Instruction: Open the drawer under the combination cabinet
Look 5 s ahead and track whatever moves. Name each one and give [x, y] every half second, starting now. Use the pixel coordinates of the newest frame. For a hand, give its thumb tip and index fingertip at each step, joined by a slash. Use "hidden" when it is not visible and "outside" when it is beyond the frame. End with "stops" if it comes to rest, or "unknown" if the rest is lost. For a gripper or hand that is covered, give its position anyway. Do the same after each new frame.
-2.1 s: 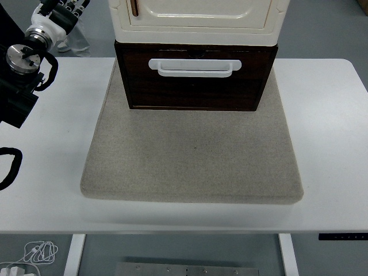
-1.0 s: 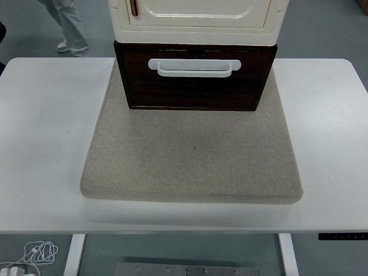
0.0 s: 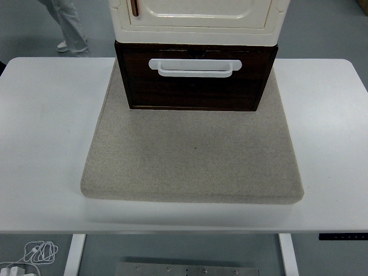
black and white robot hand: outside outside [253, 33]/[264, 2] [214, 104]/[218, 61] [185, 89]/[189, 54] [168, 84]/[177, 51] [168, 89]/[177, 55] [168, 91]/[178, 57] [171, 92]/[180, 59] [176, 95]/[184, 64] [183, 97]/[189, 64]

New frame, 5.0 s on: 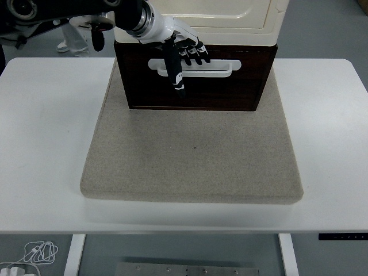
dark wooden drawer with white handle: [196, 67] [196, 67] [196, 67] [196, 67] [196, 67] [196, 68] [197, 71] [197, 73] [198, 75] [197, 78] [198, 81]
black and white robot hand: [183, 97]/[189, 64] [186, 98]/[192, 67] [187, 98]/[193, 67] [187, 102]/[193, 72] [187, 104]/[193, 73] [187, 107]/[194, 75] [189, 112]/[195, 80] [189, 118]/[194, 85] [187, 122]/[192, 90] [183, 127]/[192, 95] [182, 134]/[190, 103]

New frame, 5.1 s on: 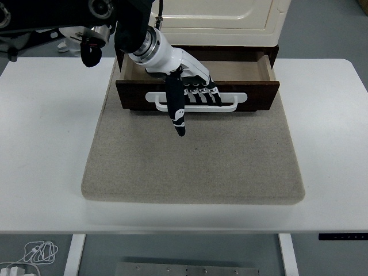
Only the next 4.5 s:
black and white robot hand: [182, 135]/[189, 104] [183, 141]/[191, 110] [184, 143]/[195, 110] [194, 134]/[207, 96] outside outside outside outside [31, 0]/[42, 0] [56, 1]/[68, 0]

